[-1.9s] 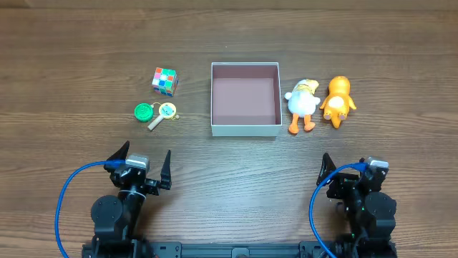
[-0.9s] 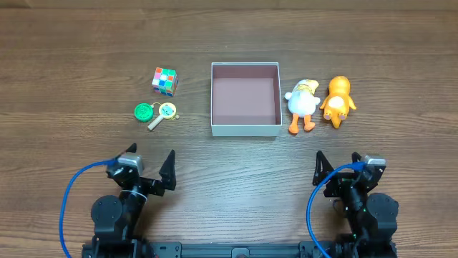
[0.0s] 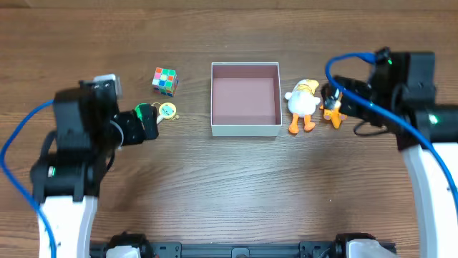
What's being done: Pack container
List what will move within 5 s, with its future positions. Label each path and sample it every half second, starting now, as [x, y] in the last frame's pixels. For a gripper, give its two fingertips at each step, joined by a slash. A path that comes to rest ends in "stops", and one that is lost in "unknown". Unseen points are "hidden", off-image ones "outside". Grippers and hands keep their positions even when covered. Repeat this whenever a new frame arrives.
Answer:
orange rubber animal toy: [338, 101] [338, 101] [337, 102] [320, 89] [276, 83] [229, 92] [227, 96] stops
white plush duck: [303, 105] [303, 105] [303, 105] [303, 105] [303, 105] [303, 105] [303, 105] [301, 106] [299, 107] [304, 100] [294, 88]
robot's left gripper: [114, 117]/[154, 111] [129, 131]/[164, 123] [125, 118]/[161, 110] [82, 93]/[132, 88] [62, 119]/[118, 114] [65, 126]/[120, 121] stops
robot's right gripper: [323, 95]/[361, 102] [317, 95]/[350, 105] [336, 104]/[356, 112] [348, 107]/[350, 108] [261, 87]/[263, 87] [227, 97]/[240, 97] [265, 84]/[289, 87] [308, 92]/[334, 99] [300, 104]/[313, 107] [310, 106]/[310, 106] [313, 88]/[313, 88]

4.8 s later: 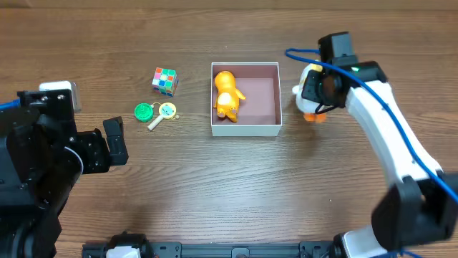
white plush duck: [311, 91] [267, 83] [261, 95] [261, 99] stops
multicoloured puzzle cube: [165, 82] [165, 82] [165, 82] [165, 82] [165, 82] [165, 82] [165, 82] [164, 82] [160, 84] [182, 58] [245, 104]
robot's left gripper: [65, 126]/[120, 121] [65, 126]/[120, 121] [65, 126]/[120, 121] [65, 126]/[120, 121] [63, 117]/[119, 111] [104, 80]/[144, 78] [137, 70]/[169, 78] [146, 74]/[175, 82] [153, 79]/[169, 84] [176, 52]/[196, 56] [246, 107]/[265, 110]
robot's right gripper: [319, 95]/[320, 95] [272, 83]/[273, 83] [253, 97]/[275, 97] [324, 55]/[365, 70] [353, 79]/[393, 97] stops

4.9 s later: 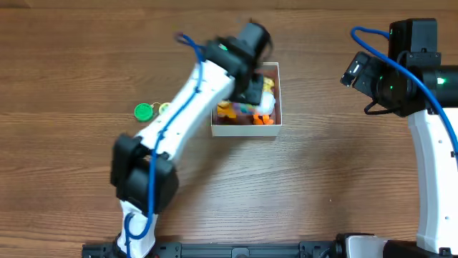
multicoloured puzzle cube: [245, 102] [246, 110] [247, 118] stops
green round toy: [144, 112] hidden hidden hidden [144, 112] [145, 113] hidden [144, 111] [143, 111] [141, 96] [139, 80]
robot's left gripper: [238, 97]/[257, 99] [238, 118]/[265, 120] [189, 91]/[222, 94] [111, 107]/[149, 100] [123, 121]/[153, 113] [131, 117]/[157, 110] [134, 121]/[153, 116] [133, 117]/[154, 112] [133, 114]/[152, 110] [135, 114]/[150, 111] [143, 75]/[161, 73]

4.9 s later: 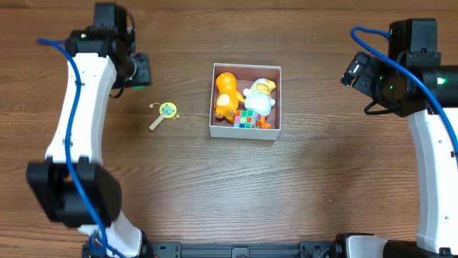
green round toy: [139, 80] hidden hidden [245, 83] [245, 83] [245, 83] [245, 83] [245, 83] [245, 83] hidden [245, 83]
yellow rattle drum with wooden handle: [165, 115] [165, 115] [165, 115] [165, 115] [165, 115] [165, 115] [166, 113] [171, 91] [208, 50] [247, 81] [247, 82]
robot's left gripper: [130, 81]/[147, 79] [232, 78]/[249, 80] [218, 79]/[250, 85] [134, 97]/[173, 95] [144, 119]/[175, 124] [148, 129]/[163, 139] [155, 132]/[156, 133] [159, 122]/[161, 123] [217, 80]/[219, 80] [227, 98]/[260, 103] [122, 77]/[174, 79]

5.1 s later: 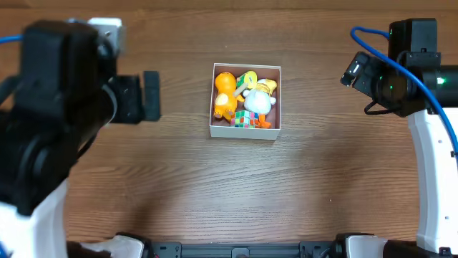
robot's left gripper: [101, 82]/[158, 84] [59, 101]/[123, 99] [62, 98]/[126, 97] [63, 97]/[126, 96] [63, 97]/[126, 96] [63, 97]/[126, 96] [63, 97]/[126, 96] [54, 78]/[114, 70] [118, 146]/[157, 146] [127, 153]/[164, 155] [127, 153]/[164, 155]
robot's right gripper: [352, 79]/[392, 98] [351, 79]/[391, 97] [360, 138]/[403, 155] [362, 145]/[398, 164] [342, 153]/[378, 163] [336, 157]/[372, 165] stops

